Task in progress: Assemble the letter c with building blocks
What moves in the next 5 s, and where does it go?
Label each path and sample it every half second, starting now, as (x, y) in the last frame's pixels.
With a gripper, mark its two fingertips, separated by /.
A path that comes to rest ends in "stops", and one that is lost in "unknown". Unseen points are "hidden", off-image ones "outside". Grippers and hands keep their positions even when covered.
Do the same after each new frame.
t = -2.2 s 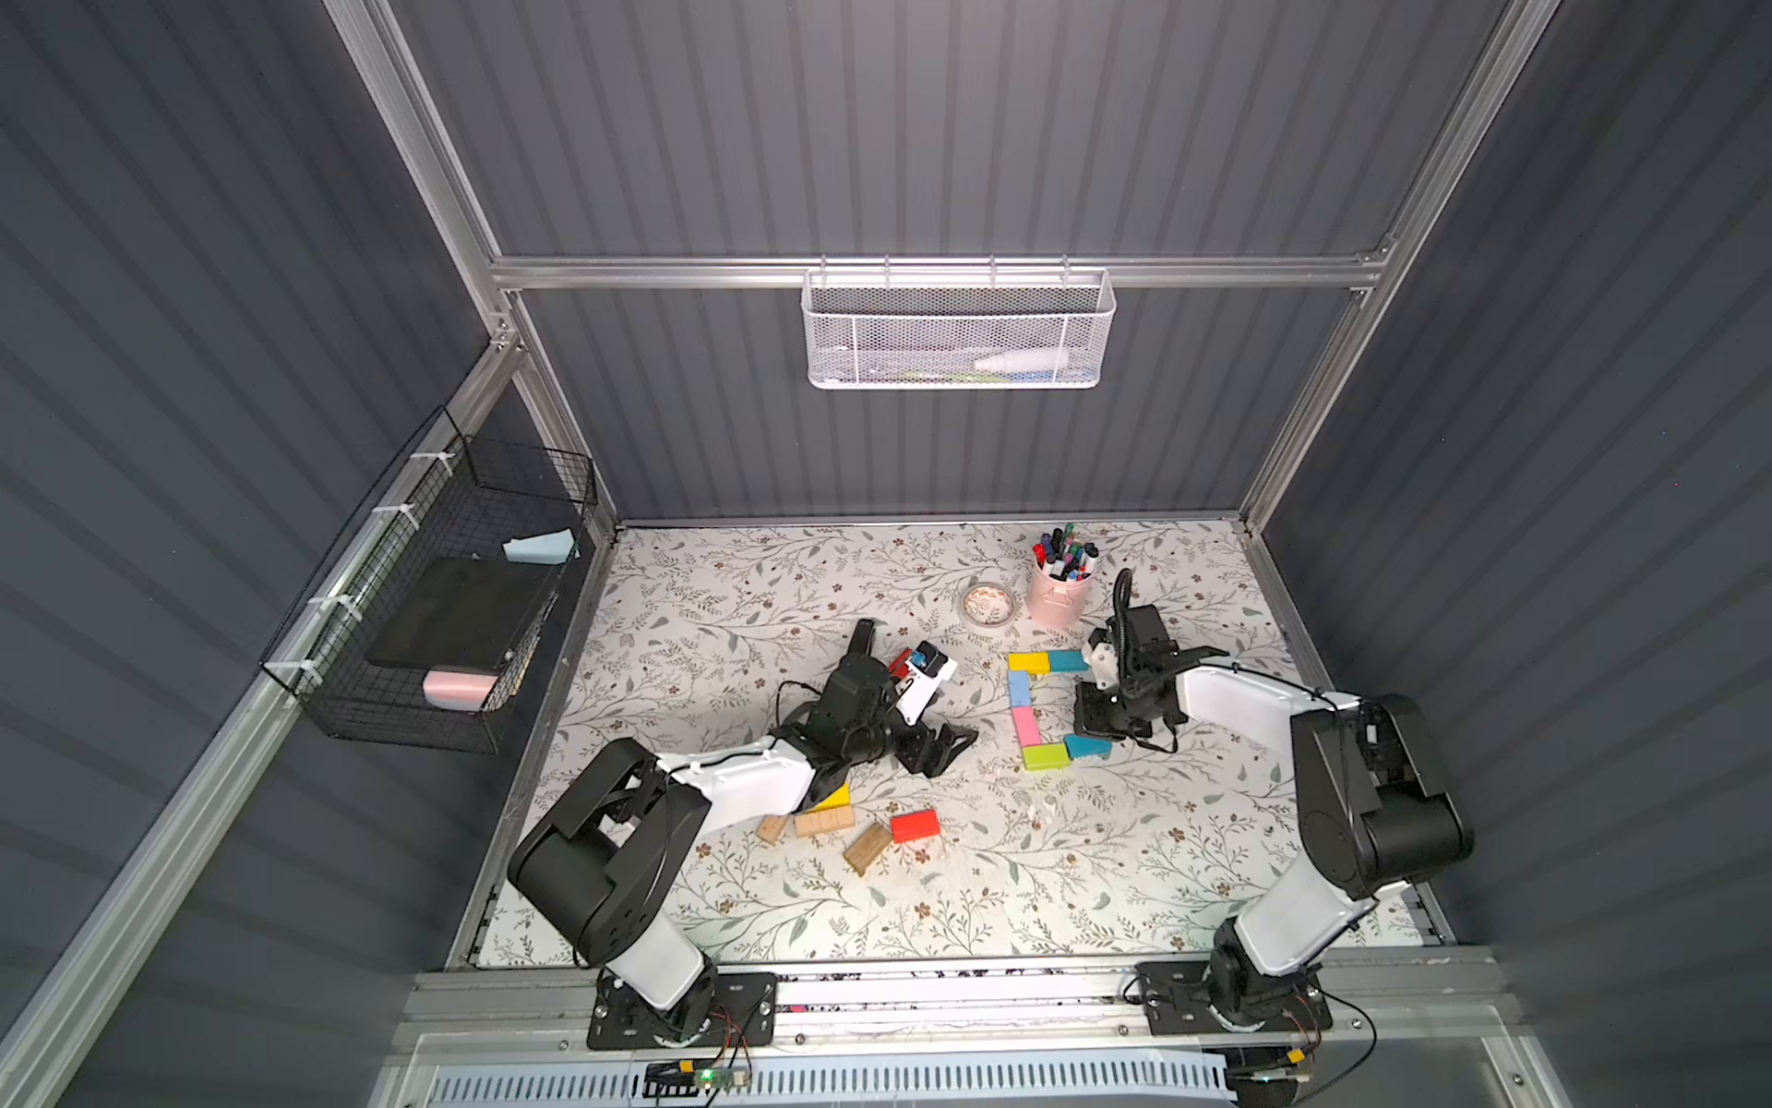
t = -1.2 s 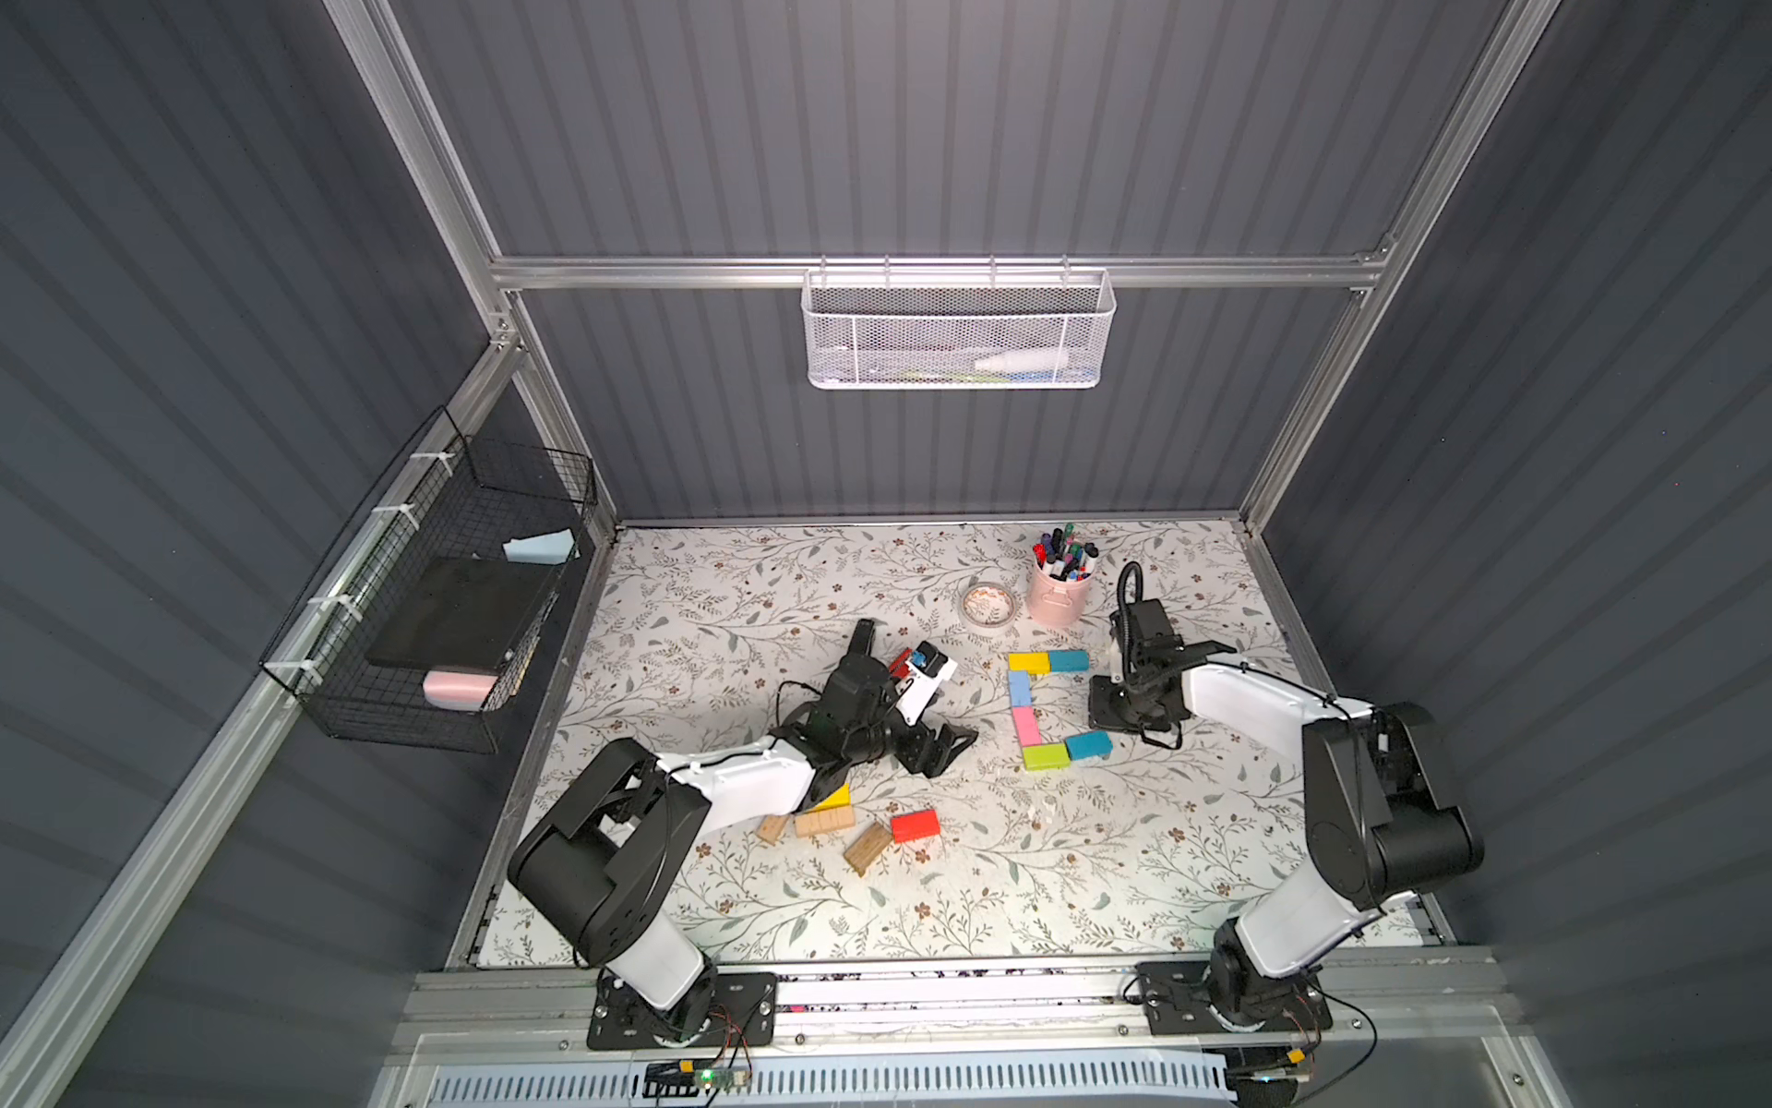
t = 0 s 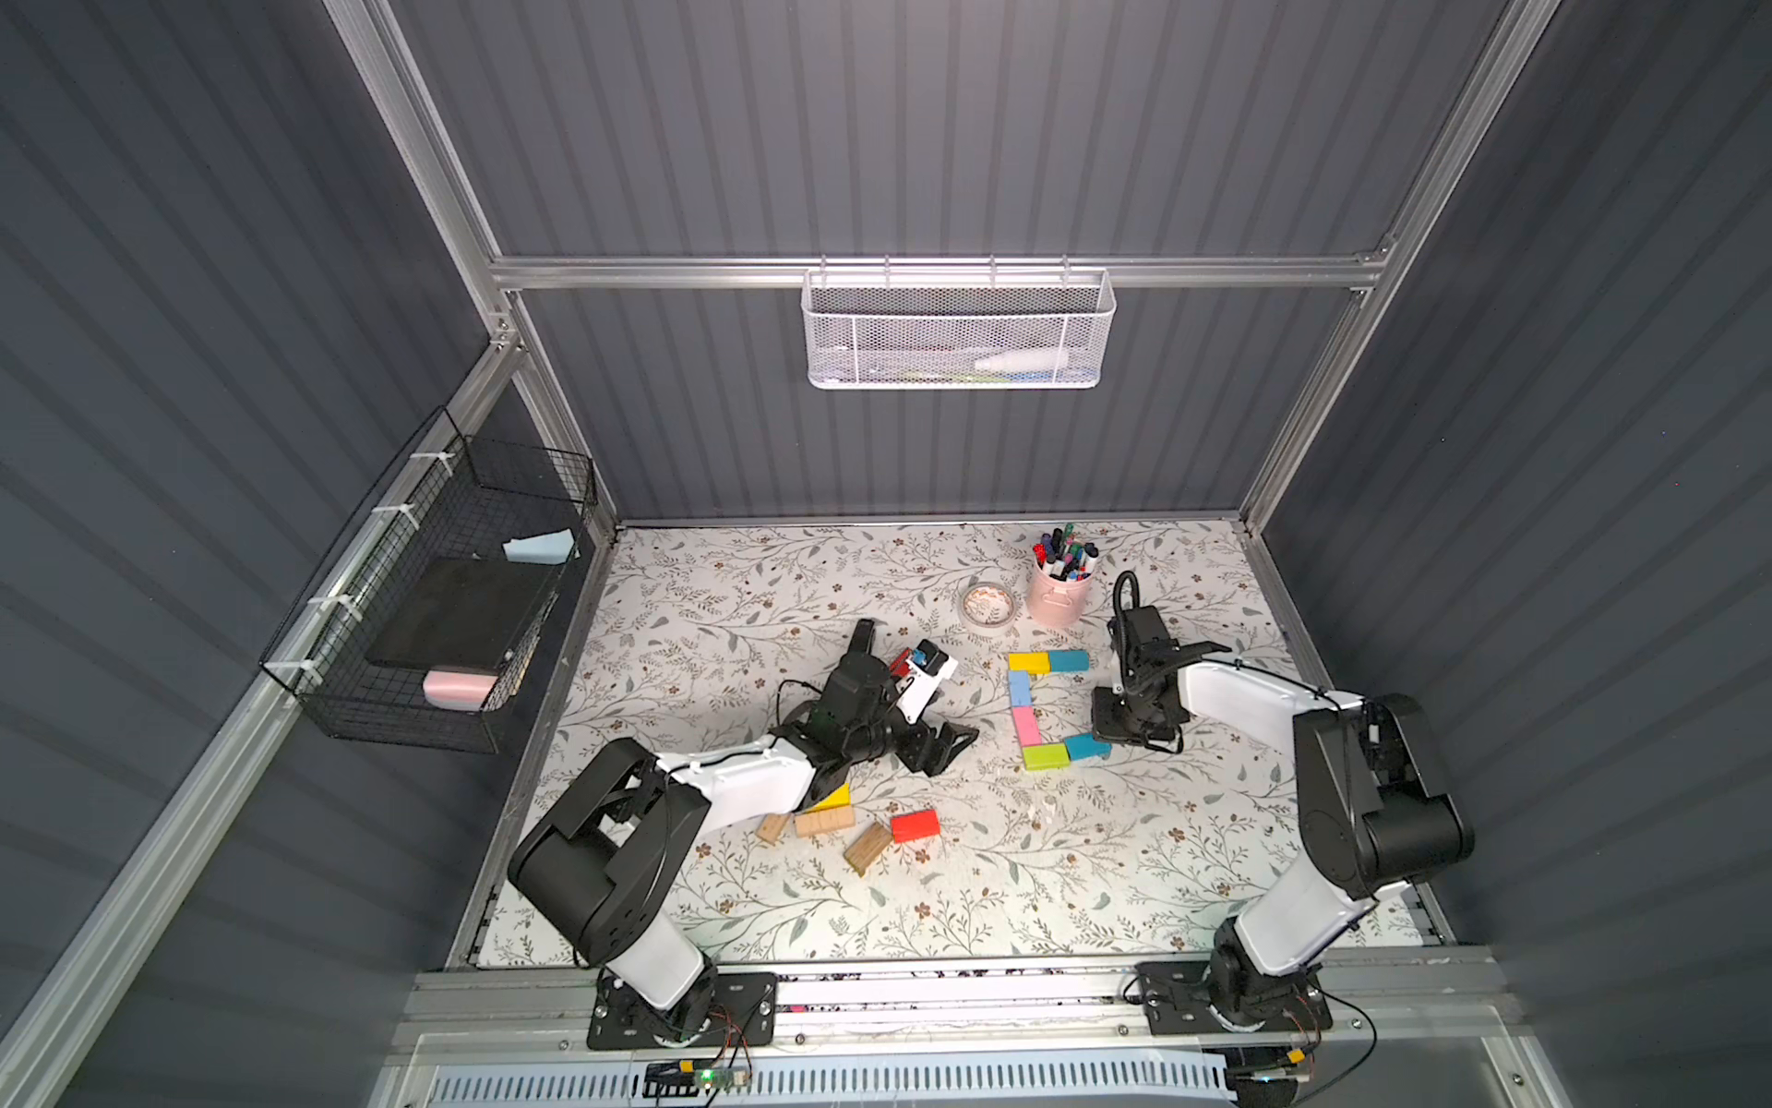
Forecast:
robot's left gripper: (940, 700)/(976, 735) (940, 699)/(977, 733) (904, 689)/(953, 707) (864, 719)/(919, 724) (844, 790)/(892, 793) (845, 850)/(887, 857) (841, 847)/(883, 857) (847, 847)/(883, 855) (844, 844)/(883, 852) (793, 818)/(855, 809) (793, 822)/(856, 813)
robot's right gripper: (1108, 734)/(1110, 734) (1122, 726)/(1122, 726) (1078, 703)/(1106, 709) (1047, 734)/(1074, 735) (1036, 759)/(1060, 757) stops

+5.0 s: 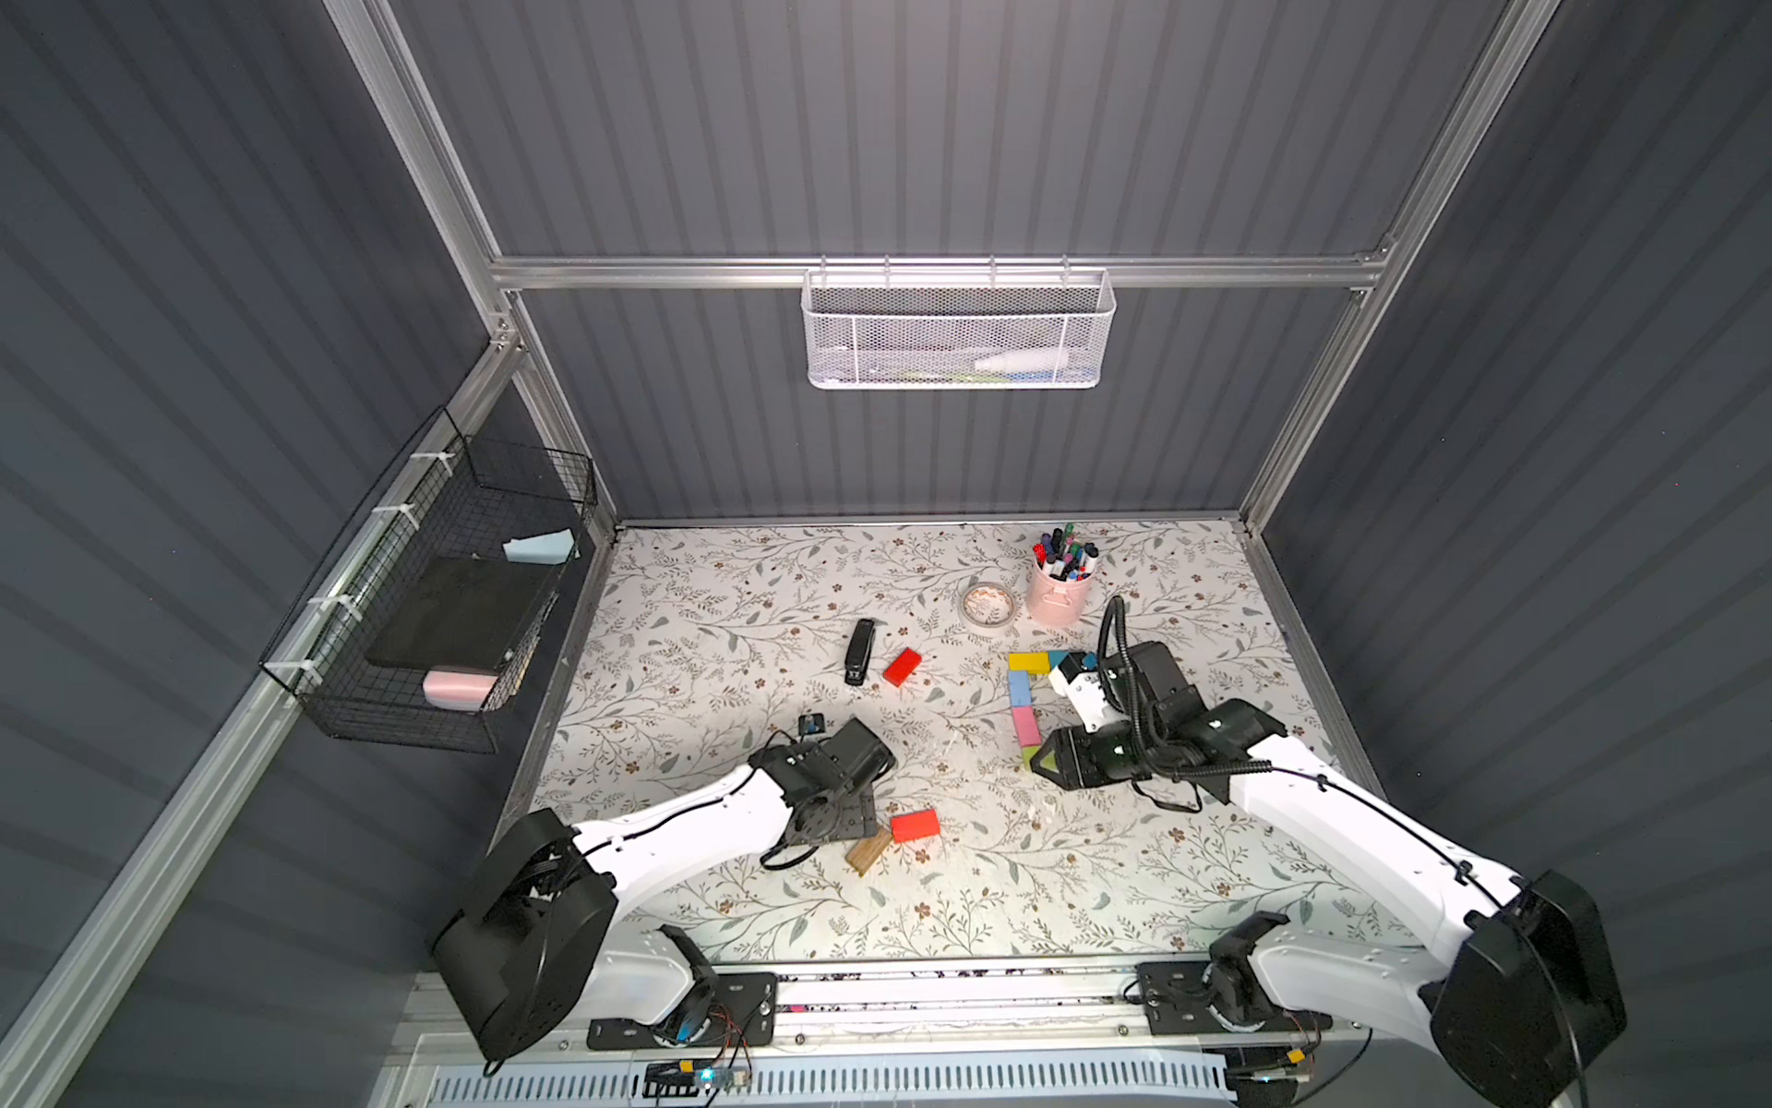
robot's left gripper: (793, 822)/(856, 813) (795, 825)/(857, 816) (802, 824)/(854, 818) (848, 759)/(899, 750) (873, 714)/(915, 695) (886, 692)/(921, 665) (894, 695)/(926, 664) (897, 697)/(928, 665) (899, 703)/(929, 670) (896, 713)/(930, 674) (885, 702)/(928, 669)
robot's right gripper: (1032, 766)/(1056, 762) (1032, 766)/(1056, 762) (1032, 766)/(1056, 762) (1017, 753)/(1043, 754) (992, 735)/(1016, 736) (937, 736)/(961, 734) (915, 708)/(936, 710) (907, 685)/(925, 689) (904, 684)/(918, 687) (903, 691)/(912, 693) (919, 693)/(926, 694)

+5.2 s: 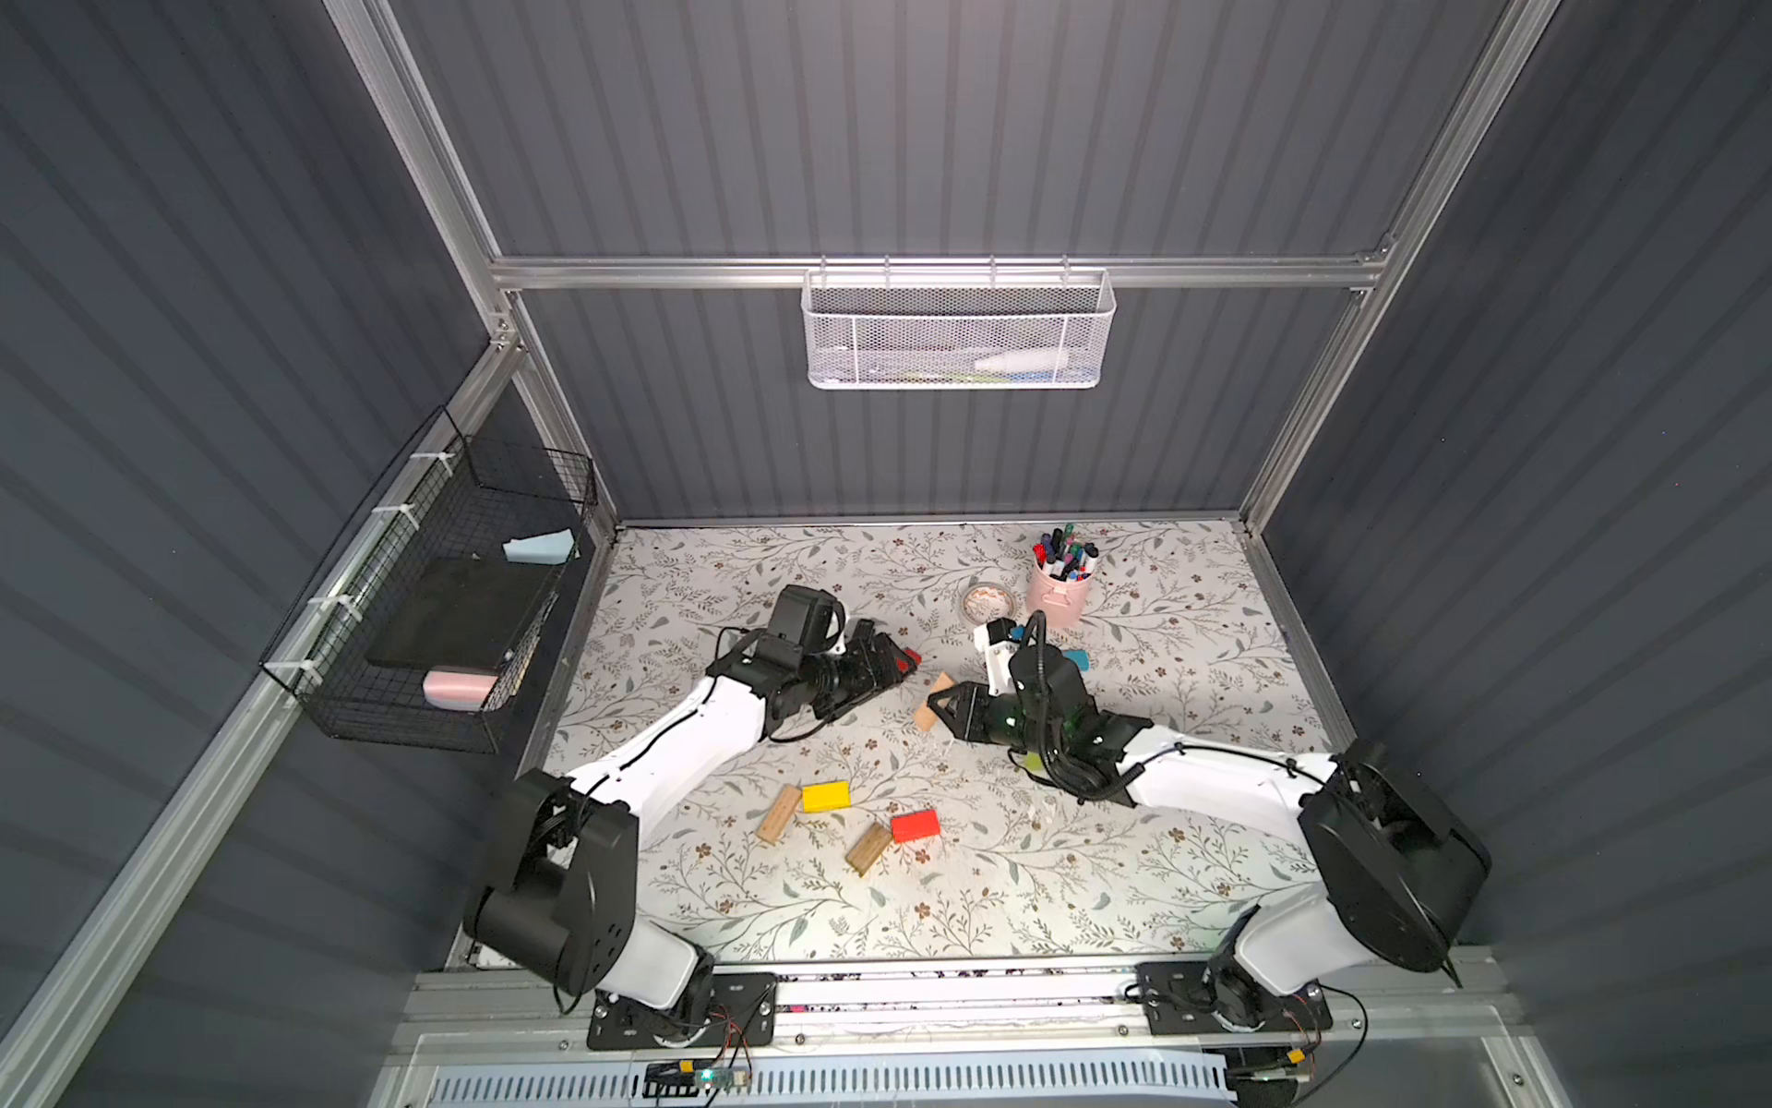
light wooden block: (933, 701) (922, 734) (904, 732) (887, 730) (870, 729) (867, 729) hidden hidden (875, 720) stops
robot's left gripper: (868, 692)/(913, 666) (842, 693)/(886, 681) (827, 709)/(872, 698) (823, 709)/(868, 698) (820, 708)/(866, 697) (823, 717)/(858, 709) (855, 725)/(879, 724) (856, 727)/(879, 727) (865, 720)/(882, 720) (874, 707)/(891, 706) (859, 691)/(901, 688)
robot's right gripper: (929, 702)/(936, 703) (913, 733)/(921, 733) (899, 737)/(907, 738) (887, 726)/(896, 727) (888, 728)/(903, 730) (903, 687)/(926, 690) (921, 686)/(944, 689) (927, 679)/(948, 683) (931, 680)/(952, 684) (946, 672)/(972, 673) (928, 669)/(965, 662)

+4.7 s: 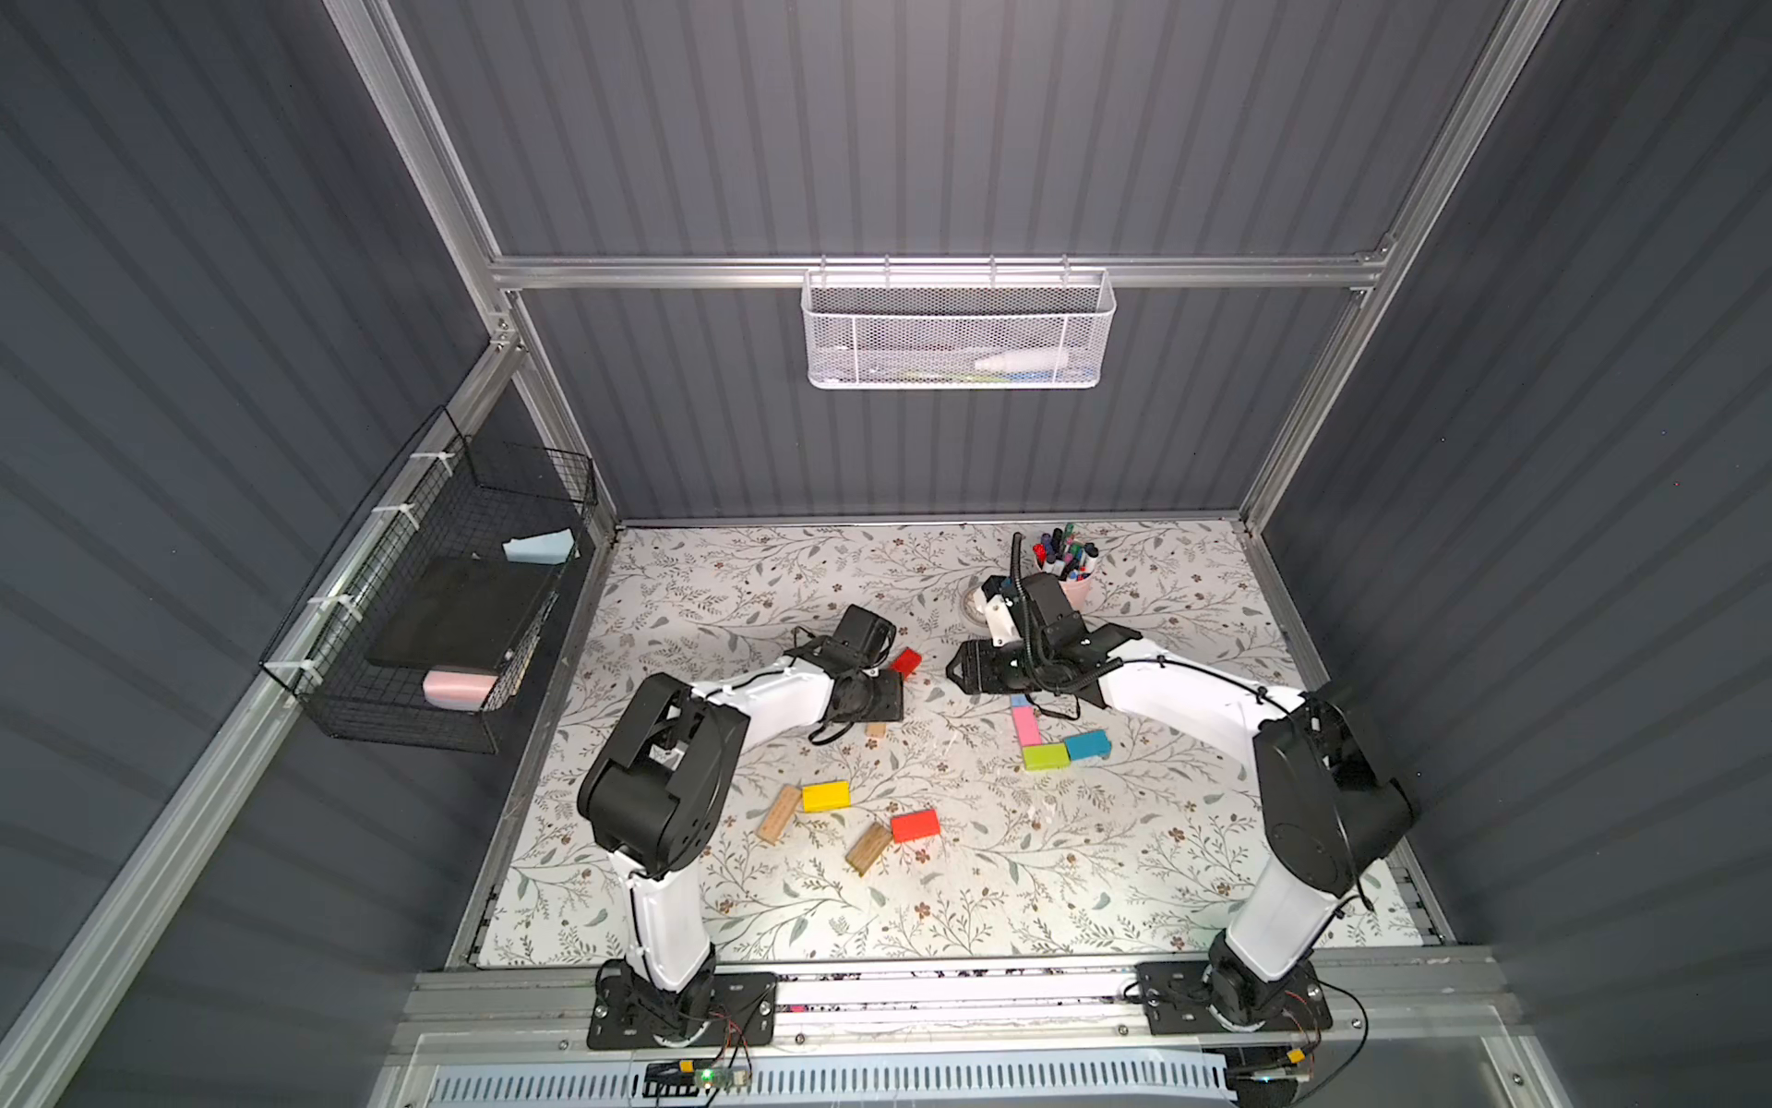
robot's left gripper: (864, 704)/(900, 703) (856, 686)/(897, 682) (831, 717)/(871, 710) (828, 721)/(868, 712) (830, 726)/(869, 717) stops
robot's right gripper: (946, 673)/(977, 672) (914, 666)/(953, 655) (890, 673)/(931, 656) (883, 672)/(922, 653) (882, 673)/(920, 653) (885, 665)/(914, 651) (882, 664)/(917, 654) (874, 657)/(913, 636) (873, 667)/(911, 640) stops

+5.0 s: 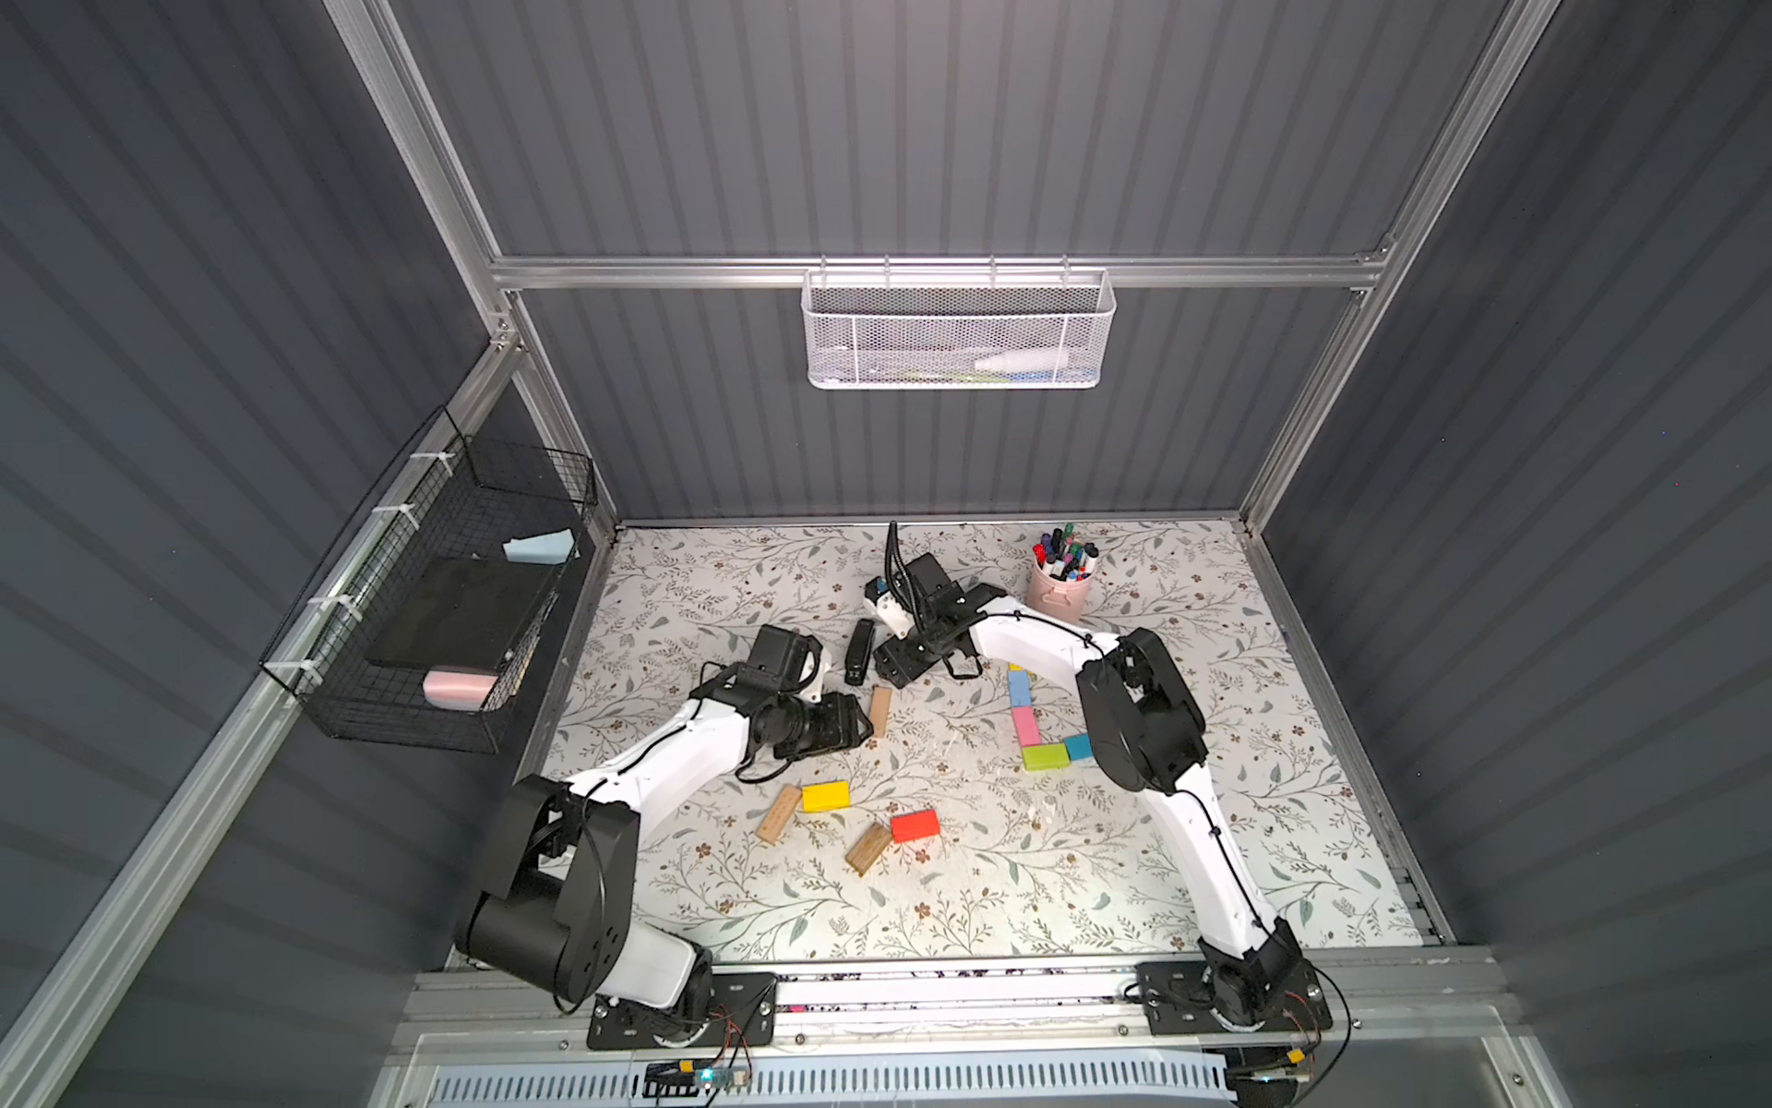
robot's left gripper: (831, 740)/(870, 730) (831, 740)/(870, 730) (835, 740)/(871, 729) (842, 743)/(876, 730) (846, 738)/(879, 725) (829, 740)/(865, 731) (821, 728)/(859, 720) (823, 724)/(858, 718) (841, 709)/(869, 708) (864, 710)/(887, 712) (873, 708)/(892, 710)
robot's right gripper: (877, 673)/(908, 649) (884, 665)/(914, 649) (881, 657)/(916, 653) (876, 666)/(915, 666) (884, 664)/(928, 667) (904, 651)/(938, 655) (907, 675)/(939, 678) (915, 695)/(946, 698) stops

